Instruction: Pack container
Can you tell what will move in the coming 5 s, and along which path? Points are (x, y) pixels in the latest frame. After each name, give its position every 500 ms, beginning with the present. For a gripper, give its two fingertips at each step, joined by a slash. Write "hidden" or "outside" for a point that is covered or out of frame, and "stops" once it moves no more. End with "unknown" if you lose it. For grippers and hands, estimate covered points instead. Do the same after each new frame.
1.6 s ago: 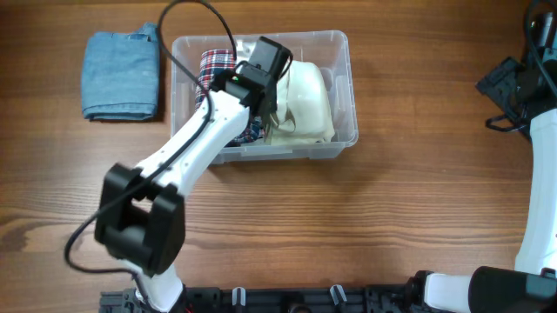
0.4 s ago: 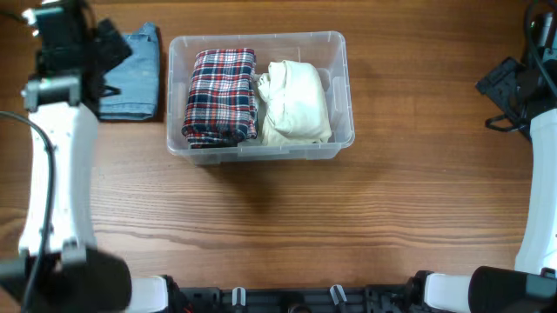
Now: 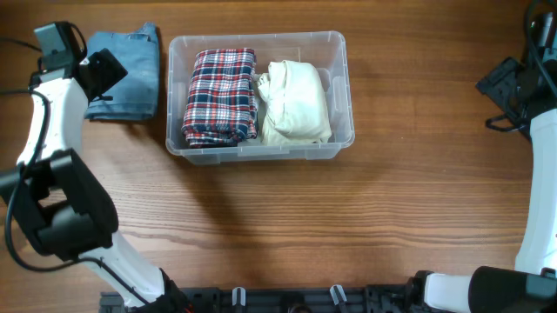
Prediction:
folded blue jeans: (121, 75) (125, 76) (129, 76) (129, 76) (129, 76) (129, 76) (130, 74) (134, 58) (217, 58) (290, 69) (306, 81)
robot's left gripper: (90, 90)/(118, 69) (112, 83)/(112, 83) (133, 100)/(133, 100) (87, 68)/(108, 43) (81, 99)/(103, 73) (99, 100)/(116, 79) (112, 93)/(113, 91) (39, 8)/(40, 7) (216, 64)/(217, 63) (284, 51)/(286, 50) (289, 69)/(300, 59)

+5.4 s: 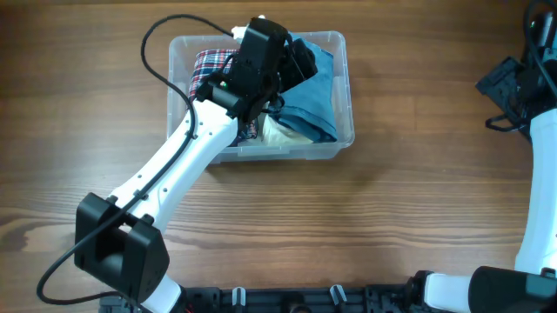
folded blue jeans: (301, 89) (287, 93) stops
robot's left gripper: (278, 73)/(313, 55) (246, 49)/(293, 49) (273, 75)/(273, 75) (271, 82)/(271, 82) (261, 113)/(261, 113) (277, 64)/(277, 64) (273, 73)/(273, 73) (295, 83)/(295, 83) (294, 105)/(294, 105) (243, 100)/(293, 98) (221, 143)/(272, 144)

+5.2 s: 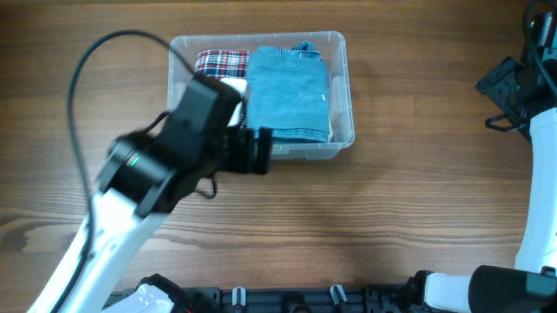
robot's left gripper: (218, 136)/(269, 144) (168, 178)/(213, 181) (164, 166)/(207, 171) (157, 162)/(201, 168) stops
robot's right gripper: (498, 88)/(539, 125) (498, 88)/(539, 125) (498, 88)/(539, 125) (498, 88)/(539, 125) (498, 88)/(539, 125) (498, 88)/(539, 125) (536, 94)/outside (500, 160)/(536, 200) (432, 154)/(479, 163) (405, 155)/(450, 158) (403, 158)/(449, 159)

